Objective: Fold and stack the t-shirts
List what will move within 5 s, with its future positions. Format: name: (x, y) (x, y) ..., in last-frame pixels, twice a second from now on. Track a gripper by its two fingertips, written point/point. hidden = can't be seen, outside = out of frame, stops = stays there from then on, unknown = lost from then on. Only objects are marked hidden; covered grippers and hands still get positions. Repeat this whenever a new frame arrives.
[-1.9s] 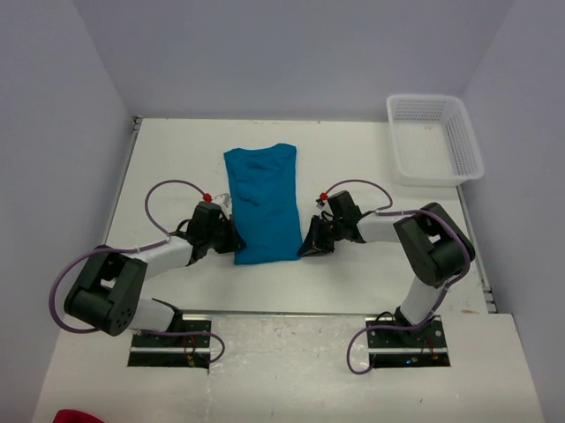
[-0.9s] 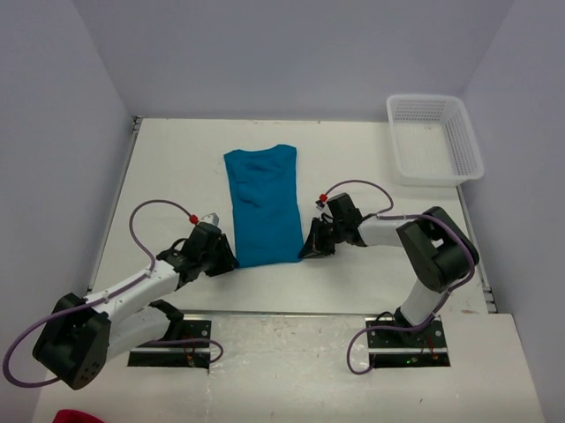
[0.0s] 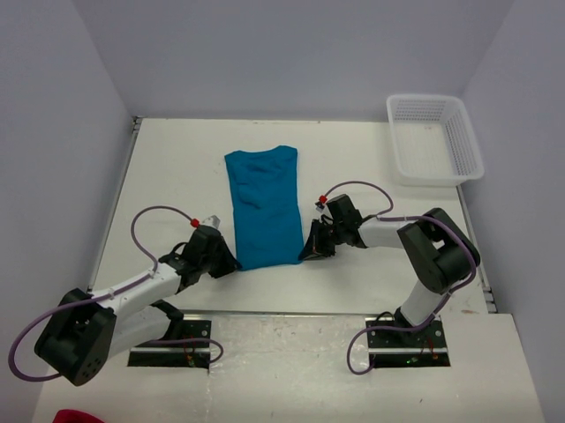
teal t-shirt: (266, 207) (267, 212) (272, 220) (272, 209) (273, 203) (271, 195) (271, 194) (271, 194) (271, 197) (273, 223) (277, 247)
robot's left gripper: (239, 266)/(240, 266) (237, 267)/(237, 267) (233, 263)/(233, 263) (236, 231)/(236, 231) (238, 195)/(238, 195) (239, 174)/(239, 174) (224, 143)/(240, 141) (254, 156)/(254, 156) (259, 191)/(259, 191) (259, 223)/(259, 223) (256, 254)/(256, 254)
robot's right gripper: (299, 258)/(299, 258) (302, 262)/(302, 262) (306, 266)/(306, 266) (302, 236)/(302, 236) (305, 204)/(305, 204) (296, 177)/(298, 177) (303, 173)/(325, 174) (302, 183)/(302, 183) (288, 201)/(288, 201) (288, 236)/(288, 236) (302, 266)/(302, 266)

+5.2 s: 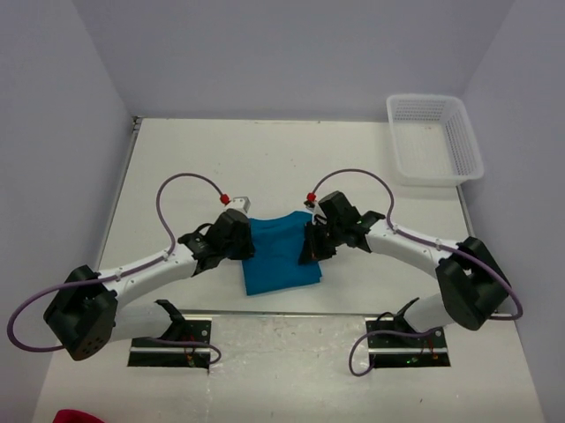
teal t-shirt: (280, 253) (280, 253) (280, 253) (280, 253) (280, 253) (280, 253) (280, 253) (279, 251) (278, 248) (279, 240) (280, 230)
robot's left gripper: (254, 249)/(254, 249) (243, 239)/(244, 238) (240, 242)/(241, 241) (235, 244)/(237, 244) (227, 242)/(233, 241) (231, 237)/(241, 236) (238, 236)/(239, 236) (240, 228)/(240, 228) (240, 220)/(240, 220) (246, 205)/(246, 205) (248, 195)/(248, 195)
robot's right gripper: (299, 262)/(301, 262) (294, 234)/(306, 233) (298, 219)/(305, 219) (296, 224)/(302, 223) (297, 226)/(297, 226) (297, 226)/(297, 226) (297, 226)/(297, 226) (301, 225)/(301, 225) (307, 219)/(307, 219) (306, 210)/(306, 210) (308, 207)/(308, 207)

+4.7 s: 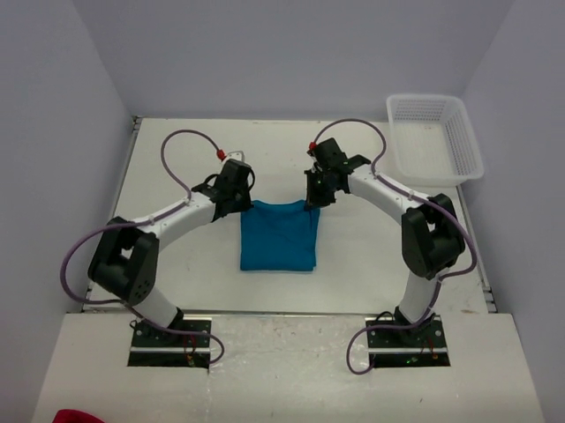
teal t-shirt: (279, 236) (280, 227) (281, 221) (281, 221) (281, 221) (282, 227) (288, 230) stops
robot's left gripper: (246, 204)/(246, 204) (248, 190)/(250, 190) (243, 182)/(255, 181) (235, 182)/(235, 182) (230, 198)/(230, 198) (235, 205)/(237, 204) (241, 228)/(249, 226) (252, 236)/(263, 234) (253, 237)/(264, 235) (244, 239)/(252, 237) (254, 236)/(254, 236)
robot's right gripper: (306, 209)/(306, 209) (311, 204)/(311, 204) (311, 204)/(320, 206) (315, 200)/(315, 200) (272, 227)/(272, 227) (281, 248)/(281, 248) (296, 252)/(296, 252) stops

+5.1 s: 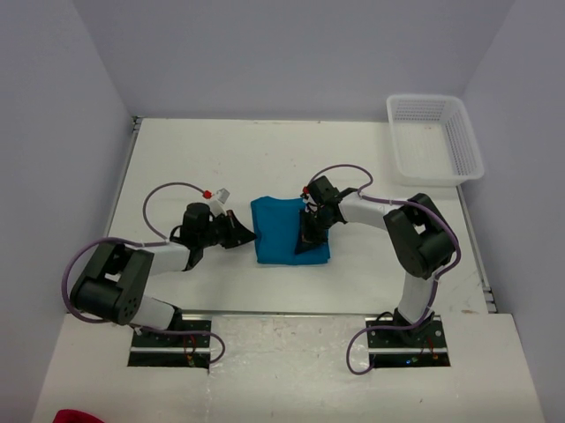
teal t-shirt: (290, 231) (290, 231) (290, 231) (290, 231) (290, 231) (290, 231) (290, 231) (290, 231) (292, 231) (282, 223) (261, 204)
robot's left gripper: (256, 236)/(256, 236) (259, 222)/(259, 222) (263, 235)/(263, 235) (256, 237)/(256, 237) (232, 229)/(234, 228) (244, 235)/(261, 231) (255, 233)/(268, 230) (261, 232)/(269, 230) (267, 232)/(267, 232) (259, 223)/(259, 223) (235, 201)/(235, 201)
robot's right gripper: (296, 252)/(296, 252) (296, 252)/(296, 252) (296, 252)/(296, 252) (296, 252)/(296, 252) (295, 252)/(295, 252) (296, 252)/(296, 252) (296, 252)/(296, 252) (295, 252)/(295, 252) (295, 252)/(295, 252) (298, 238)/(299, 238) (313, 231)/(318, 229)

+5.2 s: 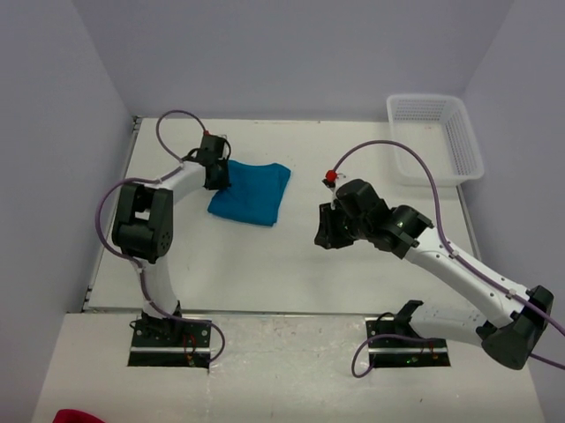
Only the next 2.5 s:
teal t-shirt: (250, 193) (220, 170) (199, 158) (179, 147) (173, 145) (172, 145)
robot's left gripper: (223, 188)/(223, 188) (194, 169)/(194, 169) (161, 146)/(161, 146) (148, 146)/(148, 146) (129, 142)/(150, 142) (115, 121)/(143, 120)
robot's right gripper: (316, 241)/(321, 239) (318, 246)/(323, 244) (319, 248)/(325, 247) (322, 241)/(328, 240) (319, 241)/(333, 238) (317, 242)/(338, 237)

